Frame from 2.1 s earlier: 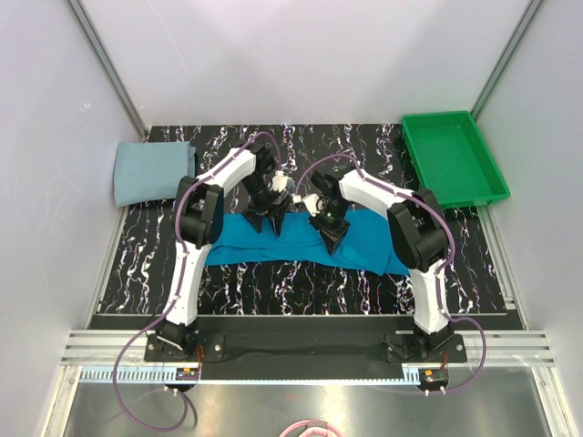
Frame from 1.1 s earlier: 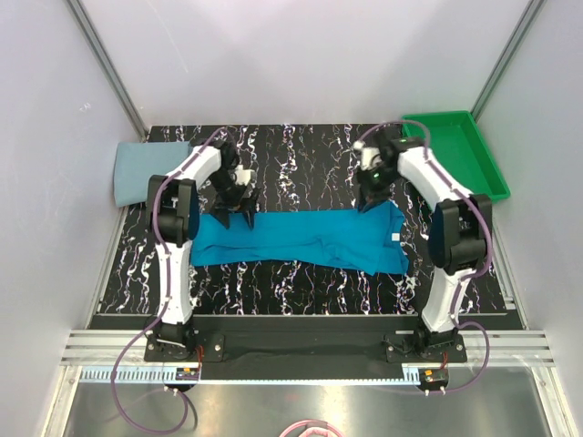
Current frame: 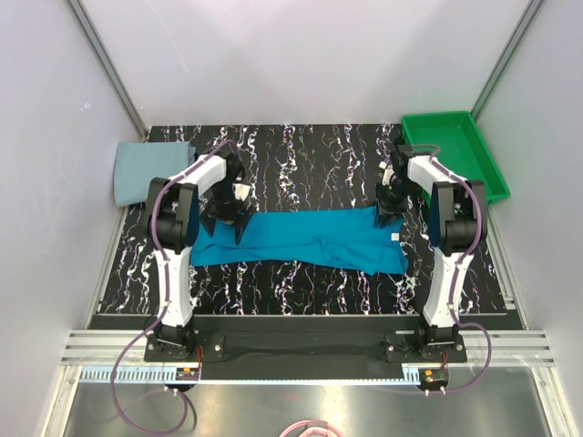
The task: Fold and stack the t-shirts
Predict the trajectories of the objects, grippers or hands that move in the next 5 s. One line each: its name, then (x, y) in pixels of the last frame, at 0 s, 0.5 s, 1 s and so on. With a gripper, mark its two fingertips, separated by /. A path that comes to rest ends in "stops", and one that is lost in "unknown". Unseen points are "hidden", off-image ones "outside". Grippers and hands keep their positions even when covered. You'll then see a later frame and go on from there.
teal t-shirt: (308, 239) (305, 223) (306, 213) (309, 210) (309, 210) (308, 210) (305, 210) (302, 213) (300, 217) stops
robot's left gripper: (212, 236)/(238, 243) (211, 237)/(236, 247) (231, 241)/(252, 259) (226, 206)/(250, 223) (206, 214)/(231, 224) (214, 225)/(231, 230) (220, 241)/(221, 241) (239, 258)/(240, 258) (239, 263)/(241, 264) (226, 233)/(246, 246) (240, 249)/(258, 259)
robot's right gripper: (376, 226)/(380, 226) (369, 198)/(373, 198) (362, 169)/(372, 169) (376, 163)/(388, 163) (393, 203)/(405, 207) (391, 206)/(403, 209) (391, 186)/(399, 188) (372, 170)/(381, 171) (370, 167)/(381, 168) (368, 157)/(379, 160) (353, 163)/(363, 168)

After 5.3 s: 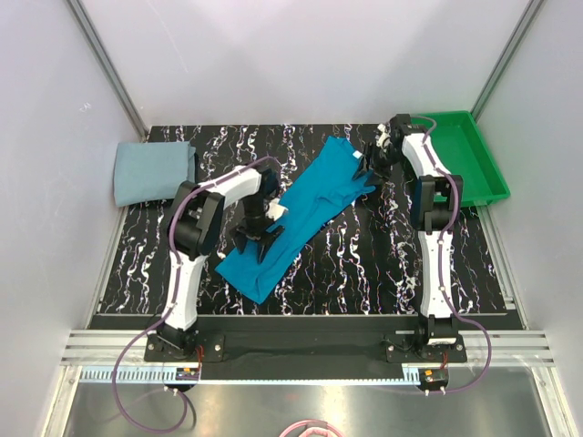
teal t-shirt: (299, 218) (307, 219) (313, 217) (316, 215) (317, 215) stops
robot's left gripper: (243, 254)/(261, 263) (263, 267)/(279, 280) (287, 270)/(301, 285) (294, 256)/(307, 276) (289, 235)/(301, 258) (298, 255)/(311, 274) (308, 264)/(321, 279) (314, 263)/(327, 278) (298, 233)/(313, 256) (265, 236)/(284, 246) (276, 270)/(294, 268)
robot's right gripper: (353, 181)/(364, 186) (349, 167)/(360, 172) (336, 160)/(348, 164) (341, 154)/(354, 157) (338, 129)/(349, 137) (327, 165)/(337, 175) (329, 166)/(340, 174) (322, 160)/(333, 167) (340, 148)/(357, 155) (359, 208)/(372, 220) (354, 244)/(364, 255)

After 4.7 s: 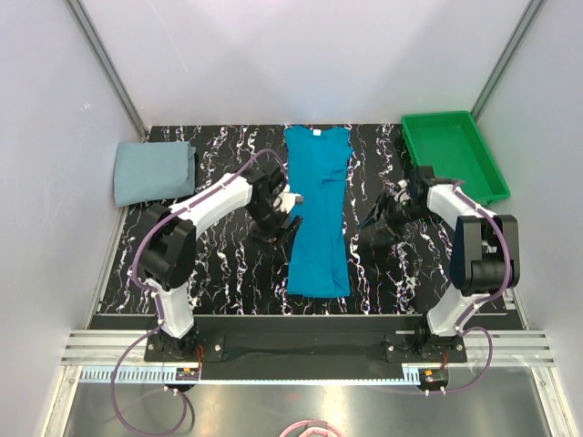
teal t-shirt: (318, 211) (318, 211) (318, 211) (318, 211) (318, 211) (318, 211) (318, 210) (318, 207) (319, 204) (319, 199) (319, 190)
robot's left gripper: (269, 255)/(290, 261) (280, 271)/(296, 268) (283, 281)/(299, 278) (289, 286)/(304, 283) (290, 288)/(302, 285) (290, 287)/(301, 285) (290, 288)/(300, 286) (290, 288)/(300, 286) (290, 282)/(290, 282) (294, 251)/(294, 251) (298, 216)/(298, 216)
robot's right gripper: (358, 229)/(370, 242) (349, 249)/(360, 260) (347, 269)/(359, 279) (337, 273)/(348, 280) (337, 282)/(347, 286) (348, 293)/(354, 296) (345, 289)/(352, 292) (345, 291)/(345, 291) (348, 283)/(348, 283) (351, 257)/(351, 257) (349, 208)/(349, 208)

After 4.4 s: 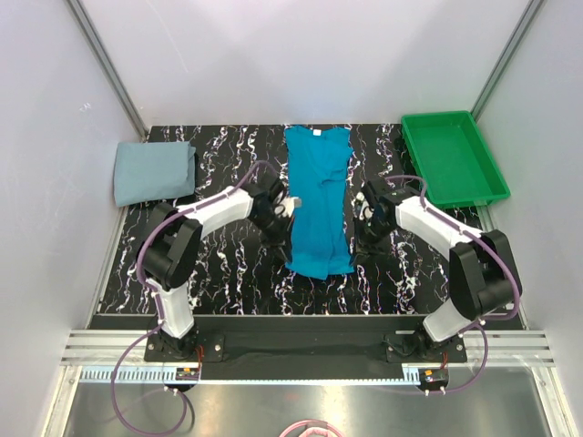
teal t-shirt: (319, 201) (319, 192) (319, 183) (319, 175) (319, 175) (319, 175) (319, 175) (319, 175) (318, 173) (317, 168) (317, 168)
robot's left gripper: (291, 262)/(291, 262) (301, 221)/(301, 221) (293, 192)/(293, 192) (292, 183)/(292, 183) (275, 170)/(299, 175) (289, 194)/(310, 201) (295, 213)/(314, 218) (295, 213)/(315, 219) (294, 217)/(314, 222) (291, 220)/(311, 225) (269, 205)/(293, 209)
robot's right gripper: (352, 264)/(352, 264) (349, 213)/(349, 213) (348, 187)/(348, 187) (344, 179)/(344, 179) (340, 171)/(353, 172) (325, 165)/(335, 169) (319, 179)/(328, 183) (318, 186)/(325, 191) (313, 183)/(320, 188) (310, 143)/(318, 148) (326, 160)/(334, 165)

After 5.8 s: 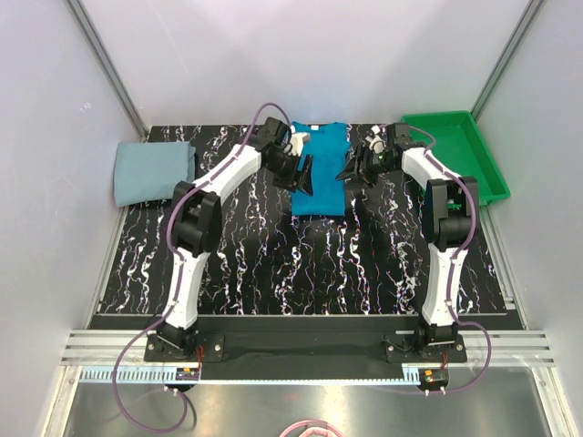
teal t-shirt: (317, 168) (319, 170) (319, 170) (319, 170) (319, 170) (319, 170) (319, 173) (320, 178) (322, 181) (325, 181) (326, 177)
robot's left gripper: (297, 192)/(313, 195) (301, 213)/(317, 215) (291, 206)/(309, 208) (284, 219)/(303, 218) (290, 219)/(306, 218) (297, 221)/(308, 220) (298, 225)/(298, 225) (289, 213)/(289, 213) (289, 203)/(289, 203) (294, 181)/(294, 181) (294, 161)/(294, 161)
robot's right gripper: (337, 180)/(344, 186) (336, 180)/(344, 186) (340, 204)/(348, 210) (342, 208)/(351, 214) (340, 213)/(346, 218) (338, 215)/(340, 217) (340, 218)/(340, 218) (341, 216)/(341, 216) (344, 211)/(344, 211) (348, 181)/(348, 181) (349, 163)/(349, 163)

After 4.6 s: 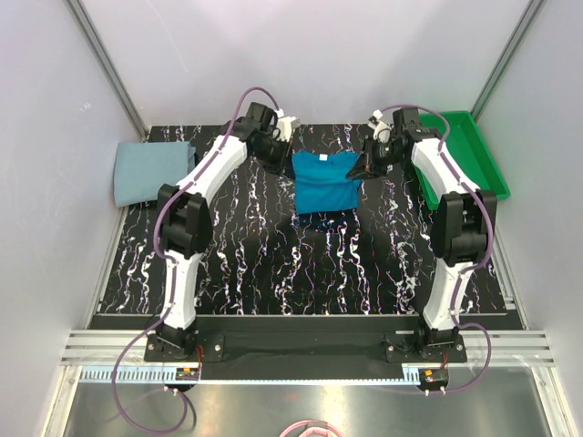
teal t-shirt: (325, 181) (326, 176) (327, 172) (329, 171) (330, 170) (330, 170) (329, 175) (327, 190) (327, 195) stops
robot's left gripper: (294, 178)/(294, 178) (294, 159)/(294, 159) (293, 156)/(293, 156) (266, 143)/(288, 152) (298, 148)/(321, 155) (316, 184)/(337, 189) (317, 192)/(337, 195) (307, 209)/(328, 211) (302, 203)/(325, 207) (280, 179)/(302, 183) (288, 188)/(307, 189)
robot's right gripper: (348, 178)/(348, 178) (348, 159)/(348, 159) (347, 156)/(347, 156) (352, 151)/(366, 152) (341, 144)/(354, 147) (333, 155)/(343, 160) (325, 169)/(336, 175) (324, 184)/(335, 191) (327, 180)/(339, 186) (328, 173)/(341, 178) (328, 179)/(341, 184)

